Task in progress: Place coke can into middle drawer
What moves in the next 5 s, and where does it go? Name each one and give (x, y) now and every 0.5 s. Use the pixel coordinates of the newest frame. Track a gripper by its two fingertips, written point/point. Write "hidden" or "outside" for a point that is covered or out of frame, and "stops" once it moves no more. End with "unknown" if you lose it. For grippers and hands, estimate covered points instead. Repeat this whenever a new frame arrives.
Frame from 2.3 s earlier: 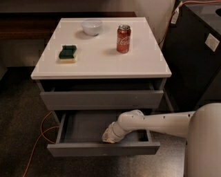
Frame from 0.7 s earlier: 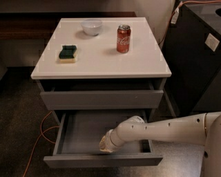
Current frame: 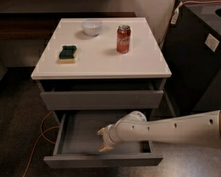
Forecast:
robot gripper: (98, 133)/(100, 150) (100, 124)/(102, 150) (102, 115)/(104, 150) (105, 107)/(107, 148) (110, 101)/(113, 142) (116, 94)/(119, 137) (122, 87)/(126, 131) (130, 78)/(134, 124) (137, 70)/(142, 117) (141, 62)/(146, 112) (149, 53)/(154, 106)

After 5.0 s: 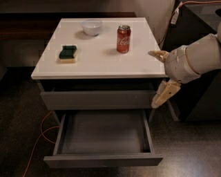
red coke can: (124, 39) (125, 46) (127, 50) (127, 50) (127, 50) (127, 50) (127, 50) (127, 50) (127, 50) (127, 49) (128, 47)
gray drawer: (103, 140) (104, 150) (104, 157) stops
robot gripper: (149, 53)/(154, 106) (149, 53)/(154, 106) (149, 53)/(154, 106) (150, 50)/(153, 101) (150, 44)/(149, 90) (148, 39)/(142, 79) (143, 34)/(131, 69) (143, 33)/(127, 64) (137, 36)/(123, 58) (129, 39)/(121, 53) (129, 38)/(122, 50)

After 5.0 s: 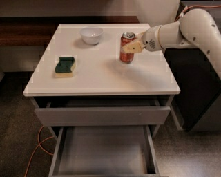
red coke can: (128, 47) (127, 47) (128, 50) (127, 56) (124, 65) (122, 72) (119, 85) (118, 107) (114, 123) (112, 127) (108, 134)
robot gripper: (129, 38)/(122, 50) (128, 37)/(120, 50) (130, 38)/(121, 55) (129, 43)/(120, 62) (126, 50)/(118, 73) (123, 57)/(117, 80) (119, 69)/(113, 94) (118, 92)/(113, 115) (114, 110)/(108, 130) (112, 115)/(106, 134) (108, 121)/(103, 140)

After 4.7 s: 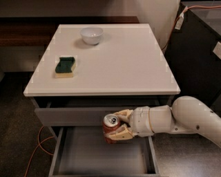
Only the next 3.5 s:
red coke can: (112, 128) (107, 136) (104, 141) (103, 143) (102, 146) (101, 148) stops
robot gripper: (111, 116)/(105, 136) (107, 124)/(102, 142) (104, 131)/(99, 148) (102, 133)/(98, 149) (102, 136)/(97, 151) (101, 139)/(96, 153) (100, 140)/(95, 154) (99, 140)/(94, 154)

